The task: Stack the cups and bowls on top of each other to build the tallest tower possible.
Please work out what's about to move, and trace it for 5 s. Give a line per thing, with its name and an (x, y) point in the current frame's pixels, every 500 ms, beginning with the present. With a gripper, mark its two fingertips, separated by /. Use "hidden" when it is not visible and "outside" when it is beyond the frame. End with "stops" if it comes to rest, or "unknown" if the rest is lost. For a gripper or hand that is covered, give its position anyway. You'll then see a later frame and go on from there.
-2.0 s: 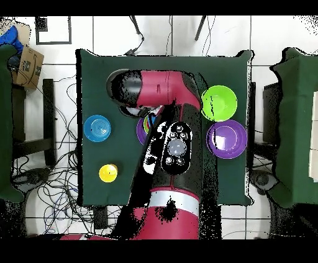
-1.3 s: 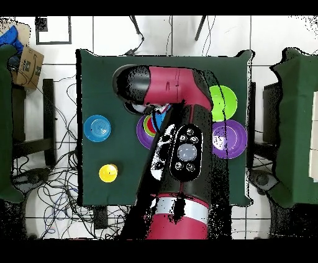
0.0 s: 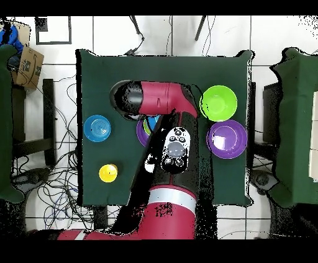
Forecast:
large blue bowl: (168, 121) (161, 122) (160, 122) (160, 123) (160, 126) (160, 131) (159, 135) (159, 136) (158, 136) (157, 137) (150, 136)
gripper: (154, 105)/(154, 105) (146, 108)/(146, 108) (144, 110)/(144, 110) (145, 113)/(145, 113) (145, 116)/(145, 116) (146, 123)/(146, 123) (145, 124)/(145, 124) (146, 120)/(146, 120) (146, 120)/(146, 120) (146, 120)/(146, 120) (142, 117)/(150, 123)

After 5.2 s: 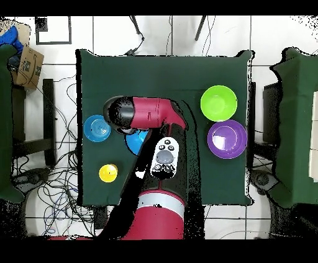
large blue bowl: (147, 136) (146, 136) (150, 136) (157, 133) (163, 130) (163, 128) (163, 127) stops
gripper: (142, 117)/(150, 123) (142, 117)/(150, 123) (144, 119)/(148, 121) (147, 119)/(147, 119) (147, 119)/(147, 119) (147, 117)/(147, 117) stops

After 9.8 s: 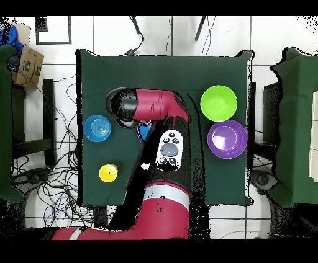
gripper: (142, 113)/(150, 119) (144, 109)/(152, 115) (143, 105)/(151, 111) (143, 100)/(151, 106) (142, 97)/(151, 103) (144, 92)/(152, 98) (148, 78)/(157, 85) (150, 60)/(158, 67) (150, 50)/(159, 57) (160, 51)/(170, 57) (168, 51)/(177, 56)

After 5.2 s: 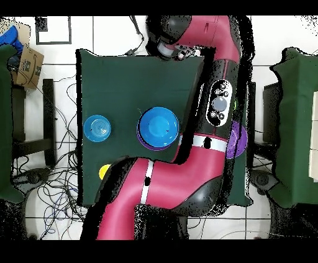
gripper: (167, 50)/(177, 56) (166, 51)/(175, 56) (165, 52)/(175, 57) (169, 52)/(179, 57) (168, 49)/(178, 55) (170, 42)/(180, 48) (174, 37)/(184, 43) (187, 50)/(197, 57) (208, 69)/(217, 77) (219, 91)/(229, 98) (212, 103)/(221, 109)

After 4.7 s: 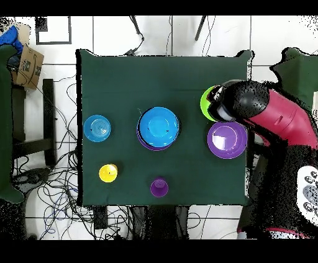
gripper: (220, 96)/(229, 103) (208, 105)/(218, 111) (196, 107)/(206, 112) (195, 108)/(205, 112) (193, 112)/(202, 115) (190, 114)/(200, 117) (194, 116)/(203, 119) (203, 122)/(212, 126) (209, 129)/(218, 132) (203, 131)/(212, 134) (200, 132)/(208, 135)

